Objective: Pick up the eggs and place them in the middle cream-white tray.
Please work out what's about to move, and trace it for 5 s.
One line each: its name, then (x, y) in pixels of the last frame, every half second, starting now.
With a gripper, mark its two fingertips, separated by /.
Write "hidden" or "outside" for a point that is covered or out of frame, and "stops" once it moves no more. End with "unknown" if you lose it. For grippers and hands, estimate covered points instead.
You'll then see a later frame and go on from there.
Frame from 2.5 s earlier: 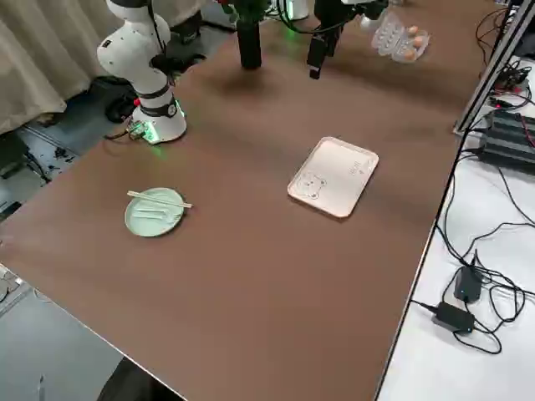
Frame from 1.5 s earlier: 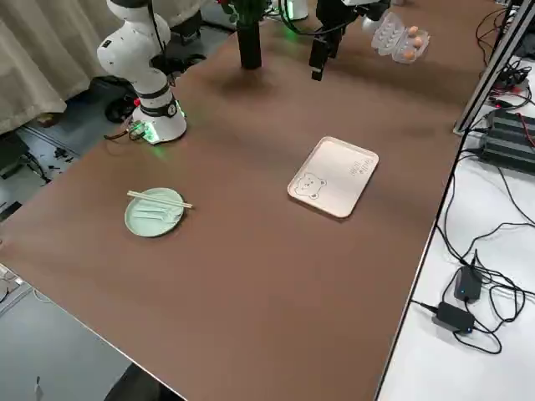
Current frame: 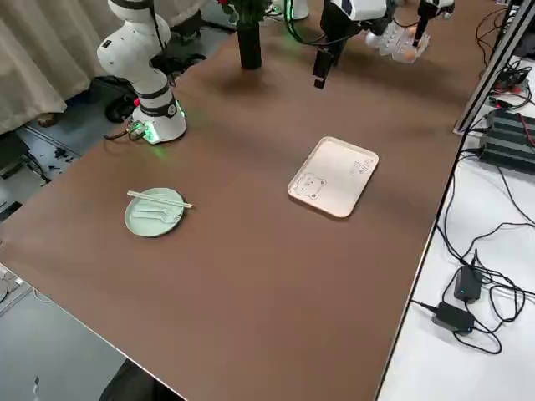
brown egg: (409, 54) (409, 54) (409, 54) (409, 54) (413, 50) (411, 49) (388, 65) (370, 83) (359, 95) stops
robot's left gripper: (415, 44)/(418, 36) (406, 53)/(409, 45) (406, 54)/(408, 47) (408, 57)/(409, 49) (410, 56)/(410, 51) (418, 43)/(416, 38) (384, 68)/(384, 64) (362, 93)/(363, 89) (352, 100)/(353, 96) (355, 99)/(355, 93) (362, 84)/(362, 77)
robot's right gripper: (320, 86)/(332, 66) (321, 88)/(333, 67) (321, 88)/(333, 67) (321, 88)/(333, 67) (321, 87)/(333, 67) (321, 87)/(333, 67) (321, 88)/(333, 67) (321, 90)/(333, 70) (321, 90)/(333, 71) (321, 93)/(333, 73) (329, 96)/(336, 76)

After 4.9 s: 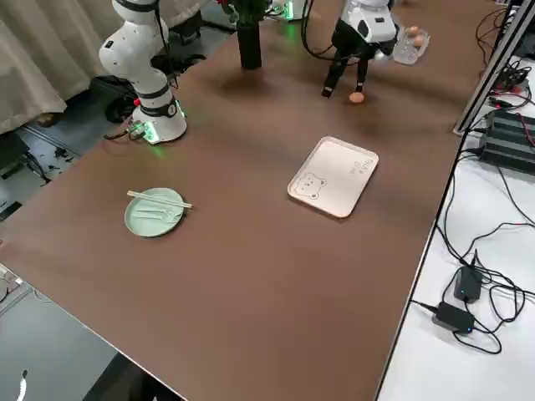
brown egg: (356, 97) (356, 96) (356, 96) (356, 96) (356, 96) (356, 96) (356, 96) (356, 96) (356, 96) (348, 104) (341, 113)
robot's left gripper: (359, 90)/(360, 83) (394, 44)/(392, 36) (423, 14)/(420, 4) (429, 10)/outside (431, 19)/(427, 10) (428, 33)/(420, 25) (424, 38)/(416, 30) (423, 42)/(415, 35) stops
robot's right gripper: (326, 94)/(334, 75) (335, 98)/(341, 77) (361, 88)/(367, 68) (356, 81)/(362, 64) (351, 96)/(357, 80) (351, 101)/(357, 86) (356, 104)/(361, 89) (355, 104)/(359, 94) (355, 103)/(358, 95) (346, 104)/(350, 97) (348, 111)/(352, 105)

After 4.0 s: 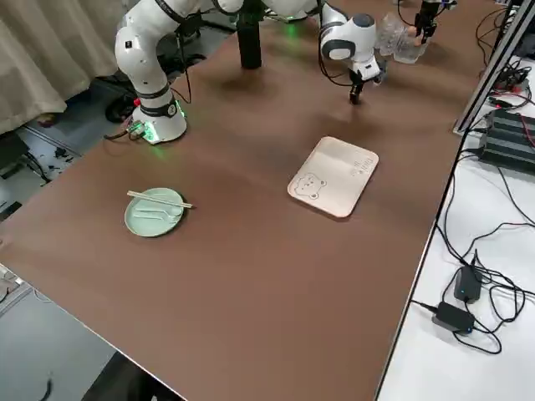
brown egg: (356, 96) (348, 104) (341, 113) (329, 141) (320, 173) (320, 186) (322, 189) (323, 192) (324, 195) stops
brown egg: (418, 41) hidden hidden hidden (419, 35) (417, 29) (396, 49) (375, 69) (358, 86) (357, 92) hidden
robot's left gripper: (424, 41)/(418, 37) (424, 40)/(420, 37) (423, 40)/(419, 37) (422, 42)/(416, 36) (420, 42)/(416, 38) (427, 24)/(422, 20) (396, 43)/(391, 39) (367, 74)/(363, 70) (360, 88)/(356, 83) stops
robot's right gripper: (355, 103)/(358, 95) (346, 104)/(350, 97) (348, 111)/(352, 105) (326, 153)/(329, 144) (319, 182)/(323, 173) (322, 195)/(325, 186) (327, 201)/(331, 192) (326, 204)/(330, 194) (325, 206)/(330, 191) stops

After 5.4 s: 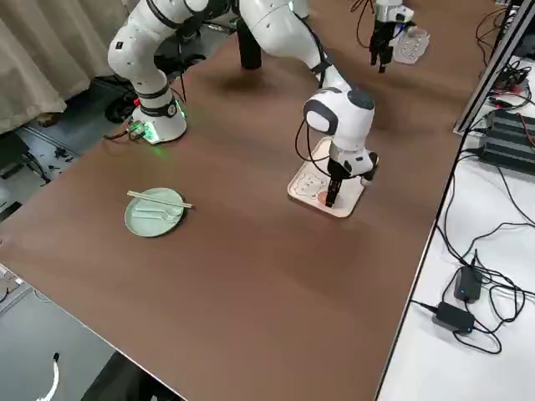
brown egg: (412, 31) (412, 31) hidden hidden hidden (412, 31) (413, 30) (419, 18) (424, 9) stops
robot's left gripper: (382, 71)/(374, 64) (413, 41)/(401, 33) (429, 25)/(414, 18) (434, 21)/(419, 16) (425, 31)/(411, 25) (423, 30)/(410, 24) (420, 33)/(410, 28) (419, 29)/(412, 26) (430, 10)/(422, 6) (434, 5)/(425, 2) (429, 10)/(420, 7)
robot's right gripper: (329, 205)/(334, 190) (329, 205)/(332, 190) (330, 197)/(332, 182) (355, 133)/(359, 118) (360, 86)/(363, 73) (357, 81)/(359, 69) (364, 86)/(360, 73) (365, 93)/(355, 81) (365, 97)/(354, 87) (367, 100)/(355, 90) (365, 104)/(353, 95)

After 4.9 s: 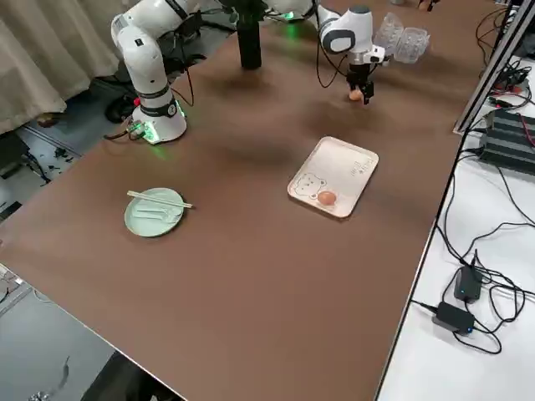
brown egg: (355, 95) (355, 96) (355, 98) (355, 100) (356, 105) (355, 118) (351, 138) (348, 157) (346, 168) (345, 174) (344, 177)
brown egg: (424, 6) (421, 8) (418, 11) (416, 13) hidden hidden hidden hidden hidden (369, 103) (369, 103)
robot's left gripper: (429, 9)/(421, 6) (426, 12)/(417, 9) (424, 14)/(415, 11) (421, 16)/(412, 13) (408, 32)/(398, 28) (382, 64)/(373, 61) (374, 88)/(365, 86) (369, 98)/(360, 96) (368, 100)/(359, 97) (386, 85)/(368, 82) (414, 39)/(394, 35)
robot's right gripper: (366, 103)/(354, 94) (364, 103)/(354, 96) (362, 104)/(356, 100) (359, 109)/(354, 104) (360, 115)/(356, 109) (352, 133)/(349, 126) (343, 163)/(340, 155) (352, 170)/(348, 163) (348, 183)/(345, 176) stops

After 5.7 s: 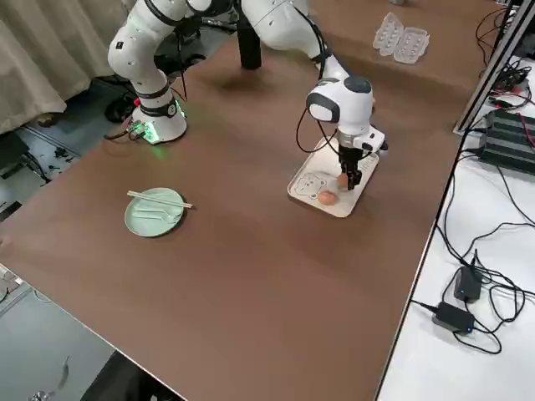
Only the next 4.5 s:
robot's right gripper: (351, 188)/(345, 176) (351, 188)/(344, 175) (352, 189)/(343, 172) (349, 188)/(340, 169) (350, 184)/(341, 166) (352, 172)/(343, 153) (362, 106)/(356, 89) (368, 90)/(359, 76) (374, 97)/(361, 85) (378, 104)/(365, 94)

